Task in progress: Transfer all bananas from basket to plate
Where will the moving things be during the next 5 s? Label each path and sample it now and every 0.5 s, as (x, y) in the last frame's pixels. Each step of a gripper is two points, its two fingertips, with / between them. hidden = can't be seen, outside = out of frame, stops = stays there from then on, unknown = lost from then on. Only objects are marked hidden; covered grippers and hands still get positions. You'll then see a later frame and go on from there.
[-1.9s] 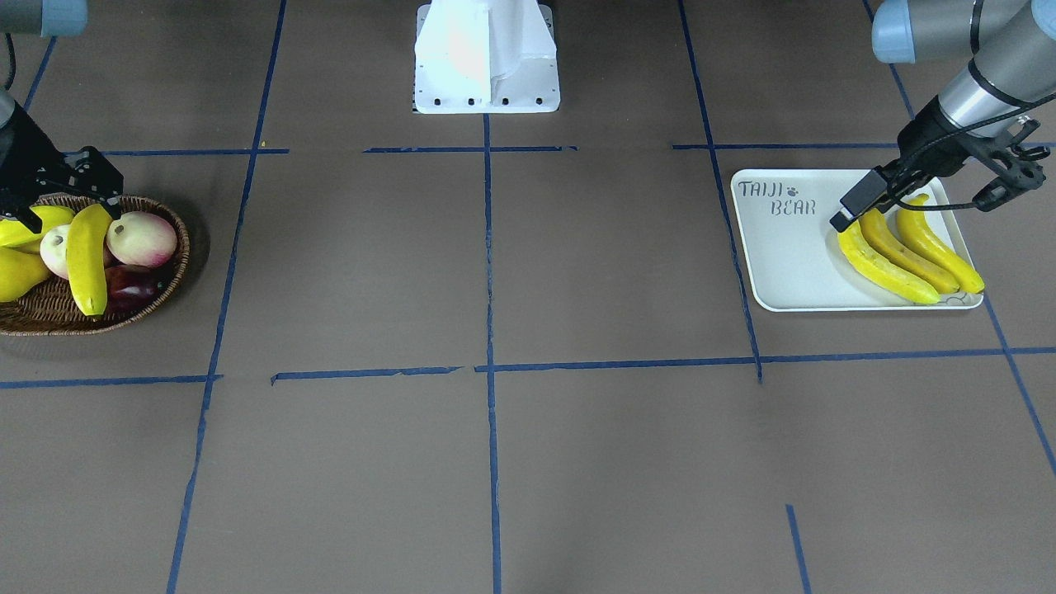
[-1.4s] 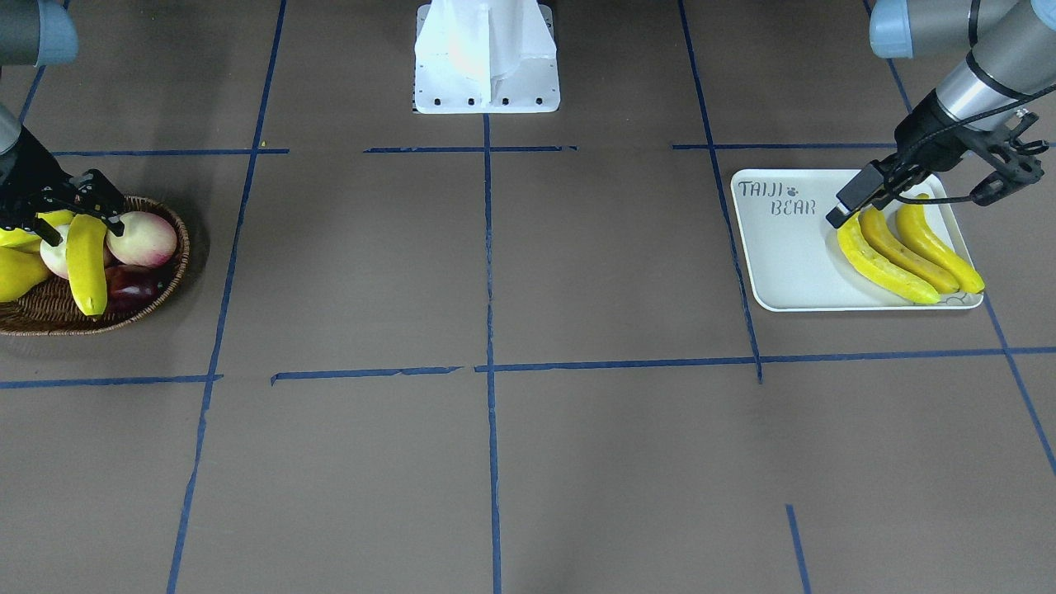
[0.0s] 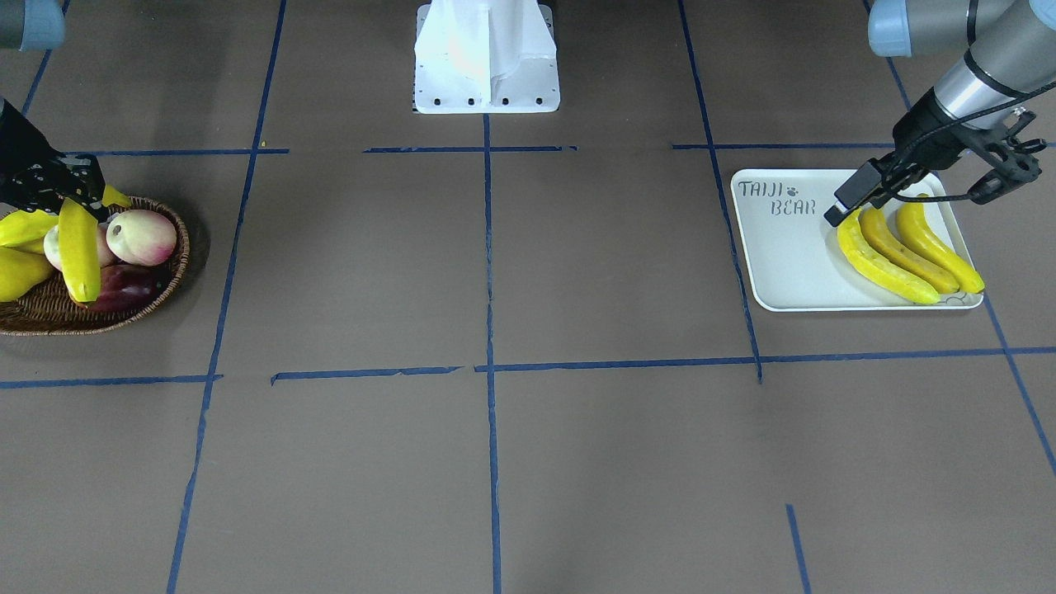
yellow banana: (79, 246) (121, 250) (228, 242) (344, 232) (452, 221) (479, 200) (502, 183) (508, 186) (513, 188) (531, 191) (674, 205)
robot's left gripper: (869, 206)/(830, 222) (838, 208)/(796, 220) (754, 208)/(711, 217) (652, 199)/(603, 201) (580, 196)/(534, 200) (533, 204)/(492, 207) (520, 211)/(479, 216) (500, 214)/(481, 217) (502, 216)/(486, 218) (531, 230)/(517, 233) (655, 250)/(643, 256)
robot's right gripper: (106, 218)/(82, 222) (141, 220)/(118, 228) (262, 235)/(240, 249) (386, 224)/(366, 240) (460, 191)/(442, 207) (495, 162)/(477, 179) (505, 152)/(487, 169) (506, 151)/(488, 168) (512, 144)/(483, 171) (494, 145)/(444, 189) (412, 212)/(351, 234)

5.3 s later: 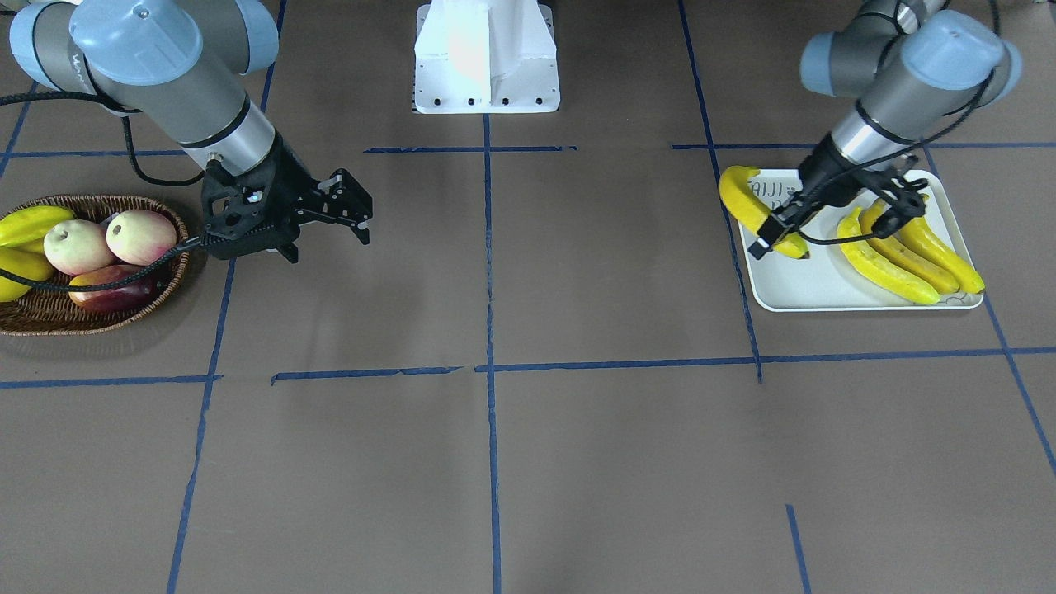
yellow banana: (757, 213) (816, 233) (851, 249) (842, 256) stops
robot's left gripper: (760, 249)/(749, 255) (843, 261)/(833, 269) (865, 268)/(850, 277) (932, 249)/(897, 263) (1013, 234)/(961, 226) outside/(1025, 195) outside outside outside stops
robot's right gripper: (366, 238)/(302, 256) (330, 253)/(263, 271) (329, 253)/(262, 271) (321, 255)/(254, 272) (258, 264)/(186, 284) (149, 271)/(66, 296) outside outside outside outside outside

